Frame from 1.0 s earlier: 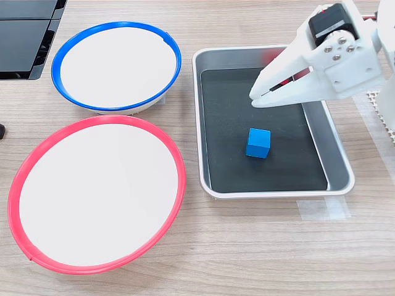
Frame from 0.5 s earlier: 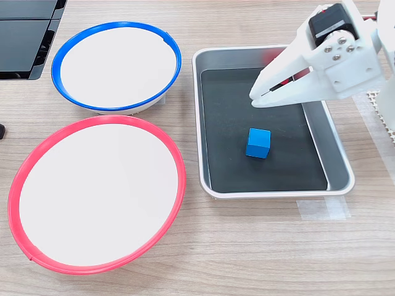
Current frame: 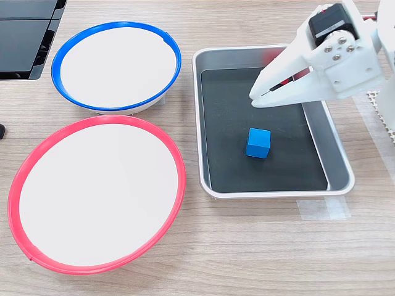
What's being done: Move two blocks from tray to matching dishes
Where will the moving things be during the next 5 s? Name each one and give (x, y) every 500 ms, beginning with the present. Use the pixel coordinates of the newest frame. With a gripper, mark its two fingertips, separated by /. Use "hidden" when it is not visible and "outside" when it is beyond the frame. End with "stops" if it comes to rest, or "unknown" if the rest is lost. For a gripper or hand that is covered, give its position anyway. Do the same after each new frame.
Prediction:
blue cube: (258, 143) (258, 143) (229, 108) (201, 73) (171, 48) (139, 64) (114, 77) stops
gripper: (231, 104)/(231, 104) (267, 130)/(264, 129) (275, 139)/(254, 136) (262, 144)/(258, 144) (158, 39)/(155, 37) (180, 62)/(178, 62) (288, 50)/(288, 50) (284, 51)/(272, 50) (302, 65)/(289, 63) (289, 66)/(271, 64) (297, 70)/(277, 69)

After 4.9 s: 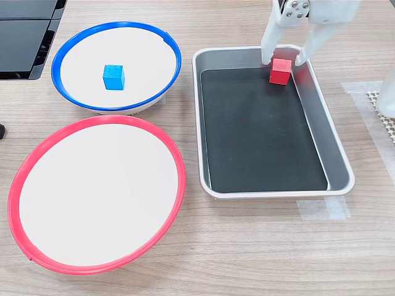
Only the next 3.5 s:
red cube: (280, 72) (278, 72) (246, 89) (137, 156) (105, 176) (86, 188) stops
gripper: (296, 70)/(276, 69) (291, 74)/(273, 72) (259, 78)/(256, 78) (135, 189)/(132, 189) (126, 140)/(122, 139) (193, 74)/(192, 74) (230, 110)/(230, 110) (231, 111)/(231, 110)

